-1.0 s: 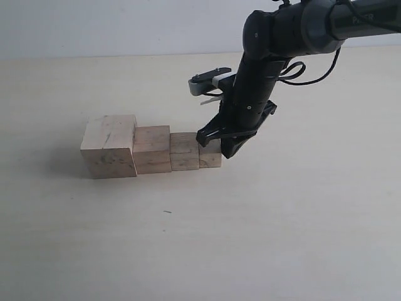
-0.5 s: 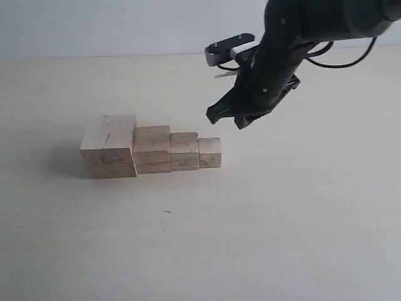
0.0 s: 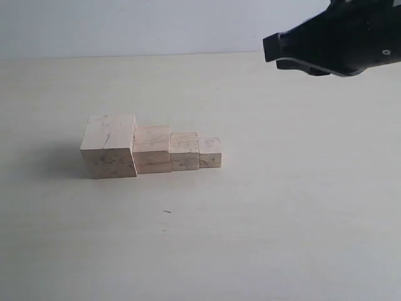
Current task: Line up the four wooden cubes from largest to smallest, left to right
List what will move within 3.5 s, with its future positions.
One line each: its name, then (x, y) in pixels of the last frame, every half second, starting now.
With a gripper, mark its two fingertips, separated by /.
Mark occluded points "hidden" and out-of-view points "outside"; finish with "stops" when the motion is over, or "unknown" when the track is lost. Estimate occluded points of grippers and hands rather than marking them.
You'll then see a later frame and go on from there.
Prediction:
robot's right gripper: (278, 59)/(278, 59) (330, 2)/(331, 2) outside outside outside outside stops

